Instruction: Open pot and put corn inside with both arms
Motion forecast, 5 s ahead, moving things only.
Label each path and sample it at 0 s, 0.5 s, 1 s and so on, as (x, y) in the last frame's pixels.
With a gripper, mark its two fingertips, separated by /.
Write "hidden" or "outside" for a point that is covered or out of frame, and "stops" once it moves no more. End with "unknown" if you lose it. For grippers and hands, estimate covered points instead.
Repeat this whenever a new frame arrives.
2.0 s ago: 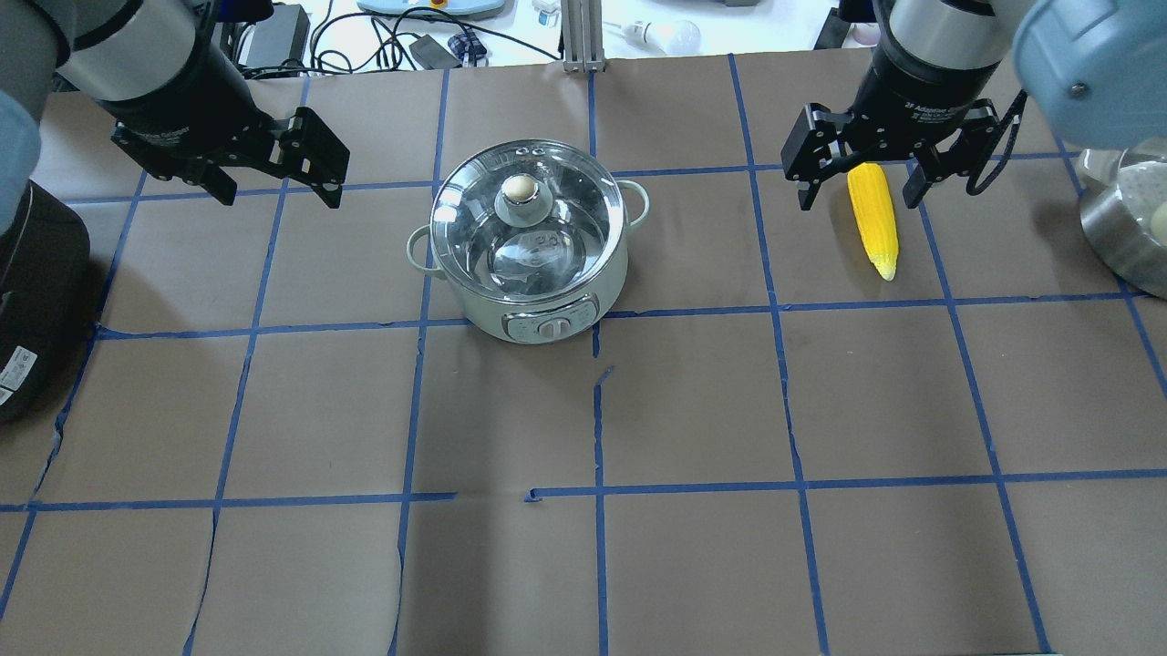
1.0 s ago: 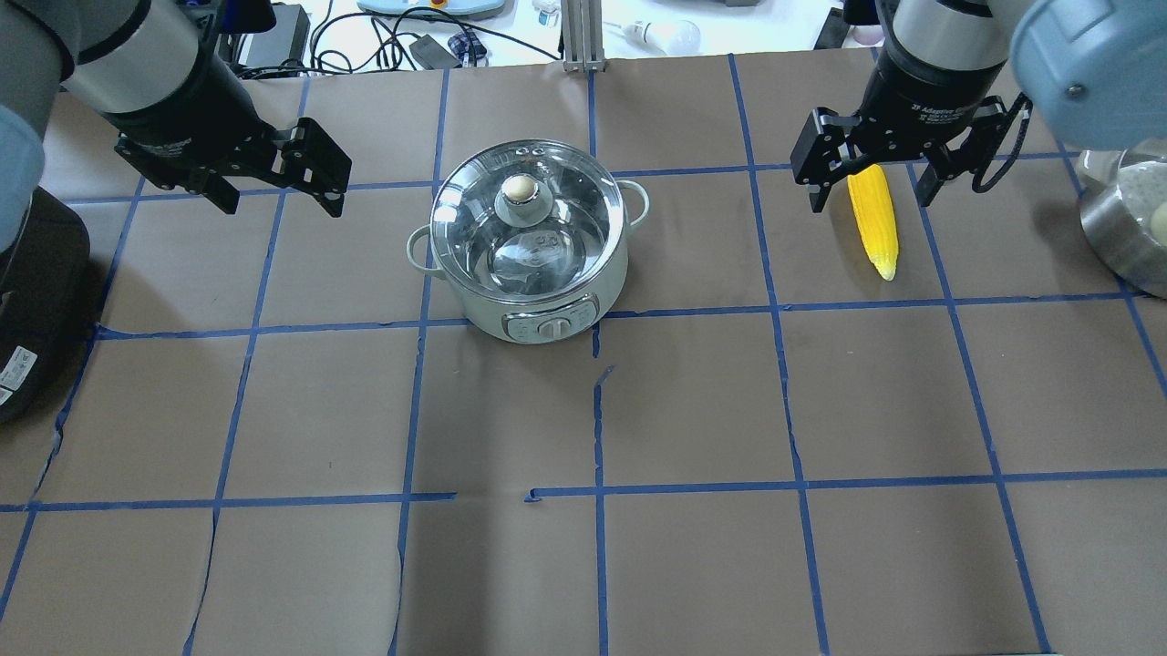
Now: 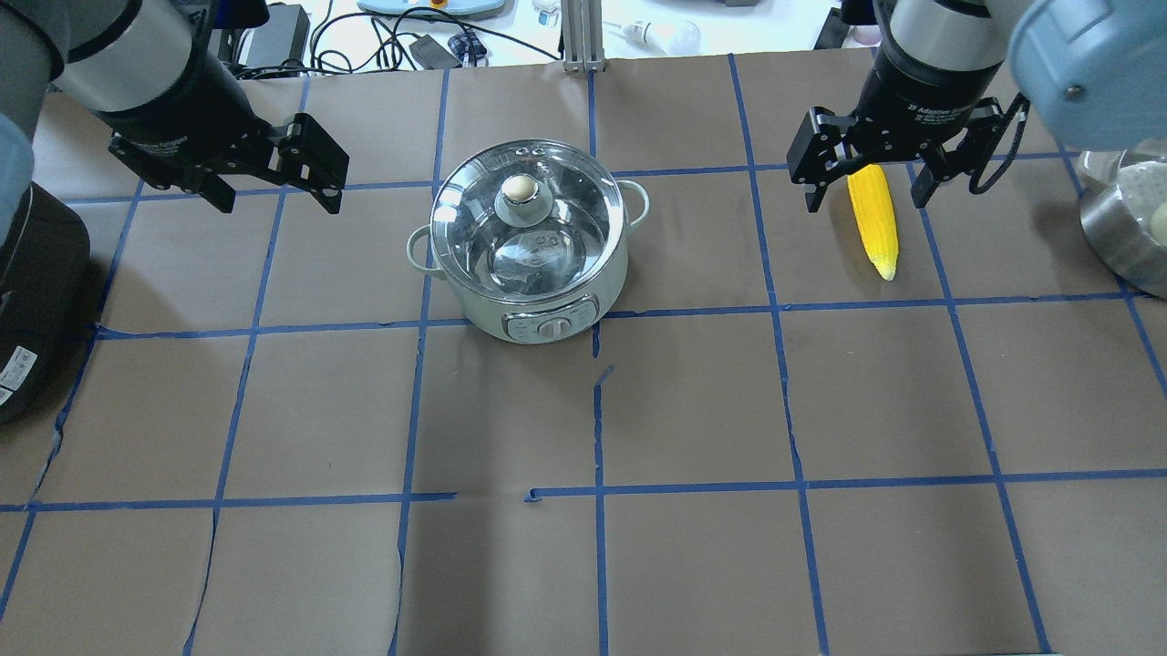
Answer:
glass pot lid: (527, 219) (527, 219) (527, 219) (527, 219) (527, 219) (527, 219) (527, 219) (527, 219) (525, 219) (502, 211) (404, 208)
robot's left gripper: (236, 205)/(334, 204) (237, 205)/(335, 205) (251, 205)/(346, 204) (349, 170)/(434, 163) (470, 162)/(545, 154) (498, 173)/(569, 165) (493, 197)/(561, 191) (494, 199)/(555, 193) (501, 201)/(538, 198) (475, 184)/(515, 182) (354, 186)/(394, 183)
robot's right gripper: (814, 205)/(911, 201) (815, 207)/(911, 202) (815, 206)/(911, 202) (816, 201)/(913, 196) (833, 194)/(930, 192) (906, 179)/(999, 189) (897, 180)/(976, 191) (869, 198)/(938, 207) (856, 213)/(921, 220) (850, 219)/(912, 225) (862, 222)/(893, 225)

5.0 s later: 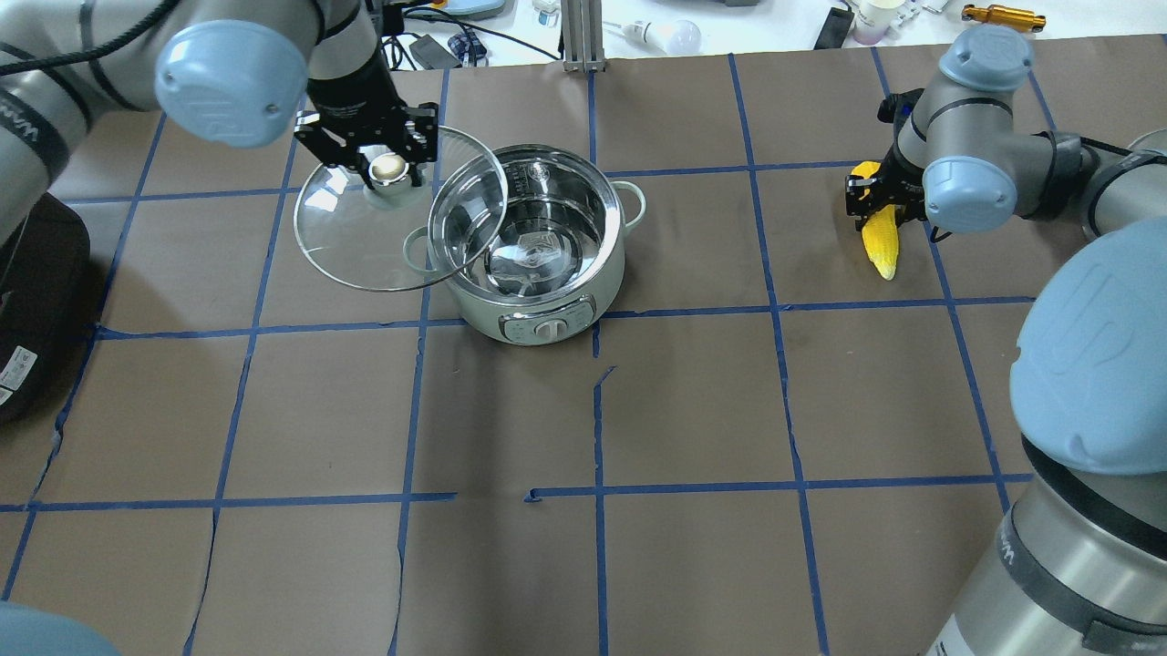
glass pot lid: (399, 208) (342, 238) (284, 268) (239, 293) (240, 302) (240, 311) (248, 317) stops
yellow corn cob: (877, 219) (763, 210) (650, 200) (558, 197) (547, 216) (536, 235) stops
robot's left gripper: (347, 188)/(388, 185) (255, 209)/(293, 208) (225, 247)/(260, 246) (212, 278)/(246, 277) (214, 291)/(248, 289) (216, 296)/(250, 294) (199, 293)/(256, 289) (194, 252)/(260, 249) (262, 179)/(342, 175) (285, 170)/(383, 168) (281, 175)/(381, 172)
robot's right gripper: (863, 222)/(891, 225) (823, 179)/(853, 181) (659, 140)/(687, 141) (543, 192)/(569, 193) (526, 223)/(550, 223) (525, 233)/(550, 234) (505, 208)/(573, 211) (566, 147)/(642, 155) (734, 124)/(822, 132) (823, 139)/(922, 148) (823, 184)/(923, 192)

